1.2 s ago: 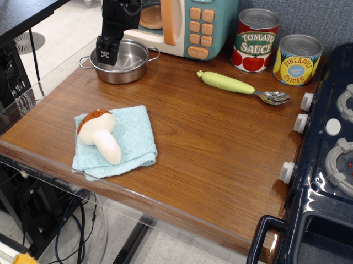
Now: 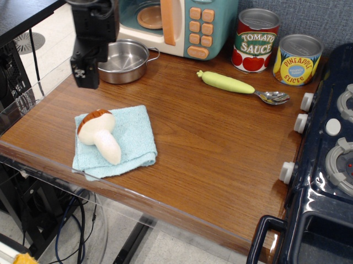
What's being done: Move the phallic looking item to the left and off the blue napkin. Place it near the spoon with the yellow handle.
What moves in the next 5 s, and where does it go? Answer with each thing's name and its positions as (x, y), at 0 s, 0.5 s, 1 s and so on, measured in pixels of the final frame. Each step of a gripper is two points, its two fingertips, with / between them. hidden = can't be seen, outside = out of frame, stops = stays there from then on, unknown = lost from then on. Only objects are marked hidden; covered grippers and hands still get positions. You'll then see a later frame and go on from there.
white plush mushroom with brown cap: (100, 135) (100, 135) (101, 136) (100, 135) (106, 119) (147, 108) (204, 113) (249, 119) (252, 124) stops
black robot gripper: (88, 87)/(100, 67) (87, 115)/(99, 93) (90, 133)/(102, 111) (93, 131)/(102, 115) (100, 112)/(106, 103) (141, 101)/(146, 92) (199, 106)/(204, 97) (247, 112)/(251, 103) (246, 121)/(254, 106) (237, 110)/(249, 90) (232, 95)/(243, 75)

